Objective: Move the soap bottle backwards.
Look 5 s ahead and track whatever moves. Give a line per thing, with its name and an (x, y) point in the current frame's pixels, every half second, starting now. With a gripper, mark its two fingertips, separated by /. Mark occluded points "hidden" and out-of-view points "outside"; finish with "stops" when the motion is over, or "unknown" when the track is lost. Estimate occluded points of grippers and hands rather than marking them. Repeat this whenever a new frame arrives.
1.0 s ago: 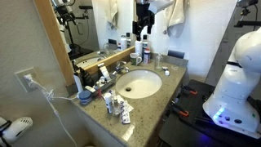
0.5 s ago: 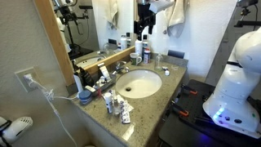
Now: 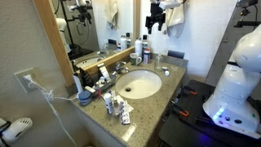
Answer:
clear soap pump bottle: (159, 62) (159, 62) (159, 62) (159, 62) (159, 62) (159, 62) (159, 62) (151, 59) (144, 55) (137, 54) (133, 57)
gripper: (159, 31)/(150, 34) (160, 33)/(151, 35) (162, 41)/(154, 41) (163, 49)/(155, 48) (164, 53)/(156, 53) (162, 55)/(157, 55) (161, 55)/(159, 55) (157, 50)/(154, 51) (146, 45)/(143, 46) (139, 44)/(136, 45) (134, 48)/(131, 48)

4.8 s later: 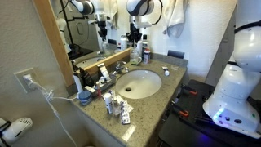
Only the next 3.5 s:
clear soap pump bottle: (134, 56) (130, 59) (129, 59) stops
gripper: (136, 46)/(133, 47) (132, 50)/(129, 51) (130, 51)/(128, 52) (129, 53)/(127, 53) (130, 53)/(126, 54) (131, 50)/(124, 52) (130, 44)/(122, 46) (134, 40)/(125, 41)

